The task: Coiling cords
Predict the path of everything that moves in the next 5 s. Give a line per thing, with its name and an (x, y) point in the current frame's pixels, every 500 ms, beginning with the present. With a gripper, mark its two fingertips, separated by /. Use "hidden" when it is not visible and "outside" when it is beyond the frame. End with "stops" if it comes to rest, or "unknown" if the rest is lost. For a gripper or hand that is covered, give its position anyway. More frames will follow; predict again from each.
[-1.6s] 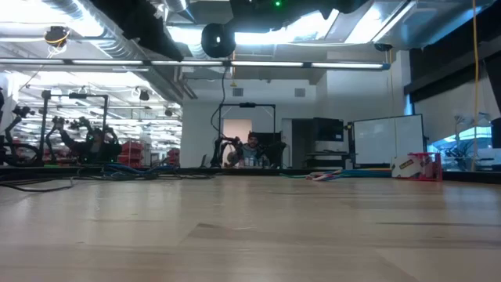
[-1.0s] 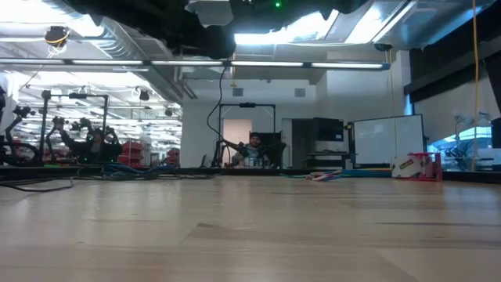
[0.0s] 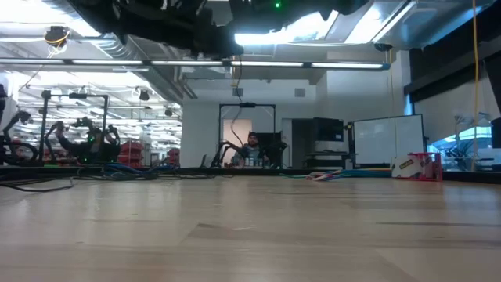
black round spool: (220, 41) (219, 30) (218, 22) (217, 23) (216, 23) (216, 25) (214, 24) (210, 18) (207, 12) stops
thin black cord: (236, 111) (234, 109) (230, 107) (223, 107) (220, 107) (232, 107) (237, 106) (234, 104) stops
robot's left gripper: (243, 53)/(243, 53) (233, 64)/(234, 64) (230, 66)/(230, 66) (222, 72)/(224, 75) (214, 66)/(215, 66) (194, 69)/(195, 71) (183, 5)/(182, 3) (182, 19)/(178, 17) (187, 20)/(185, 18) (194, 16)/(192, 14) (197, 14)/(197, 14)
robot's right gripper: (225, 29)/(225, 29) (224, 15)/(225, 15) (223, 10)/(223, 10) (222, 9)/(222, 9) (222, 10)/(222, 10) (223, 13)/(223, 13) (219, 11)/(219, 11) (218, 10)/(218, 10) (214, 0)/(214, 0) outside outside

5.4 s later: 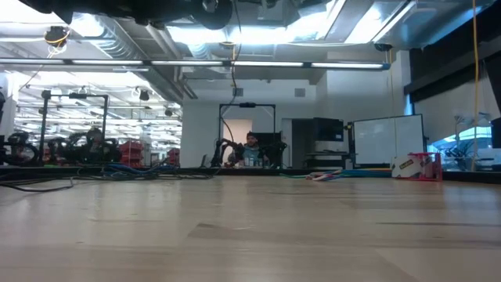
black round spool: (211, 8) (209, 6) (207, 4) (204, 1) hidden (200, 3) stops
thin black cord: (233, 99) (227, 98) (221, 96) (217, 94) (209, 93) (217, 96) (216, 96) (218, 96) (215, 96) (215, 96) (219, 99)
robot's left gripper: (197, 11)/(197, 11) outside outside outside outside outside outside outside outside outside outside
robot's right gripper: outside (261, 7)/(258, 16) (233, 38)/(233, 40) (228, 36)/(228, 36) (217, 52)/(217, 52) (216, 56)/(217, 56) (239, 11)/(241, 13) outside outside outside outside

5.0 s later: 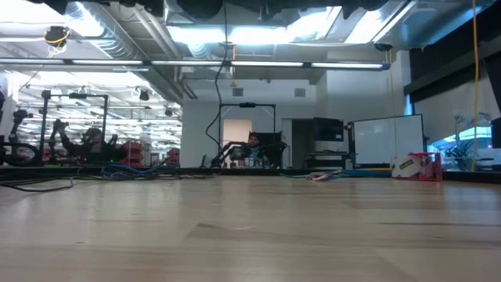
black round spool: (201, 5) (202, 8) (209, 23) (206, 27) (206, 27) (206, 27) (210, 34) (206, 21) (202, 10) (201, 5) (201, 3)
thin black cord: (219, 99) (224, 101) (227, 108) (227, 110) (226, 110) (227, 110) (238, 108) (230, 104) (225, 100) (222, 97) (215, 94)
robot's left gripper: outside (188, 2)/outside outside (196, 5)/(192, 1) (196, 3)/outside (200, 14)/(197, 11) (202, 20)/(202, 19) (192, 6)/(192, 6) outside outside outside
robot's right gripper: outside (218, 2)/(218, 2) (223, 18)/(223, 18) (221, 24)/(221, 24) (220, 23)/(220, 23) (220, 23)/(220, 23) (220, 18)/(220, 18) (252, 4)/(256, 7) (263, 32)/(267, 35) (260, 16)/(264, 21) outside

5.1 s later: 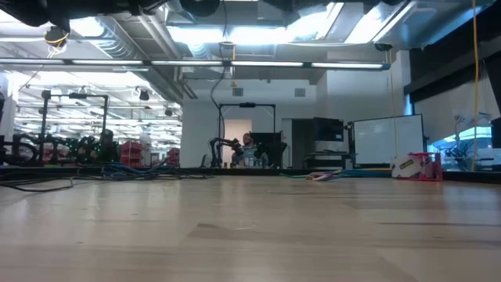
black round spool: (200, 3) (197, 1) (193, 2) (187, 4) (185, 4) (190, 12) (204, 39) (208, 43) (206, 48) (205, 55) (214, 47)
thin black cord: (213, 94) (209, 91) (204, 92) (198, 96) (196, 96) (204, 101) (224, 112) (225, 115) (220, 116) (216, 119) (214, 114)
robot's left gripper: outside outside outside outside outside outside (191, 32)/(191, 32) (195, 35)/(195, 35) (196, 32)/(196, 32) (196, 32)/(196, 32) (194, 38)/(193, 34)
robot's right gripper: outside (234, 25)/(230, 33) (216, 38)/(213, 46) (225, 36)/(224, 42) (224, 43)/(226, 47) (221, 37)/(224, 41) (224, 13)/(227, 19) (216, 23)/(219, 29) (211, 38)/(214, 42) (209, 49)/(209, 49) (226, 38)/(226, 38)

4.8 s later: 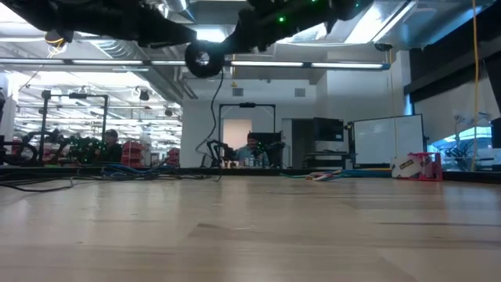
black round spool: (204, 59) (223, 36) (218, 36) (214, 32) (209, 10) (208, 14) (206, 18) (209, 8) (223, 9) (243, 29) (247, 67)
thin black cord: (214, 121) (213, 108) (211, 108) (217, 107) (222, 101) (227, 102) (229, 103) (225, 99) (219, 98) (216, 102) (280, 110)
robot's left gripper: (198, 38)/(197, 36) (199, 67)/(198, 63) (224, 68)/(226, 65) (226, 66)/(226, 66) (221, 79)/(221, 79) (229, 23)/(229, 23) (231, 3)/(231, 3) (231, 43)/(231, 43) (226, 61)/(226, 61) (218, 42)/(218, 42) (211, 23)/(211, 23)
robot's right gripper: (214, 51)/(214, 51) (233, 29)/(233, 29) (230, 33)/(230, 33) (225, 27)/(225, 27) outside (218, 3)/(218, 3) (216, 10)/(216, 10) outside outside (251, 15)/(251, 15) (255, 55)/(255, 55)

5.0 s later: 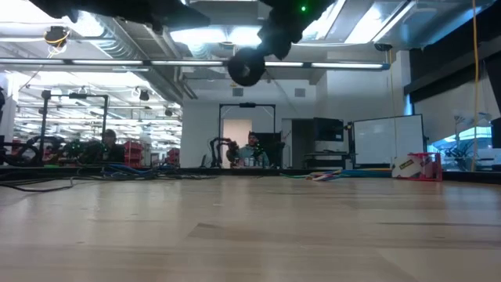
black round spool: (247, 67) (244, 62) (242, 60) (242, 60) (235, 35) (215, 8) (223, 36) (239, 78) (231, 60) (223, 42) (214, 23)
thin black cord: (280, 110) (274, 116) (271, 119) (264, 119) (239, 113) (229, 101) (215, 100) (198, 102) (207, 103) (216, 104) (225, 106)
robot's left gripper: (211, 23)/(211, 23) (215, 79)/(216, 77) (247, 128)/(251, 129) (264, 133)/(267, 135) (240, 118)/(240, 119) (230, 98)/(230, 98) (212, 84)/(212, 85) (204, 43)/(204, 43) (227, 37)/(227, 37) (235, 70)/(235, 70) (227, 93)/(227, 93)
robot's right gripper: (255, 55)/(255, 55) (251, 49)/(251, 49) (252, 50)/(252, 50) (251, 50)/(251, 49) (248, 24)/(248, 24) outside (254, 27)/(254, 27) (250, 69)/(250, 69) (229, 57)/(229, 57) (223, 40)/(223, 40) (227, 20)/(227, 20)

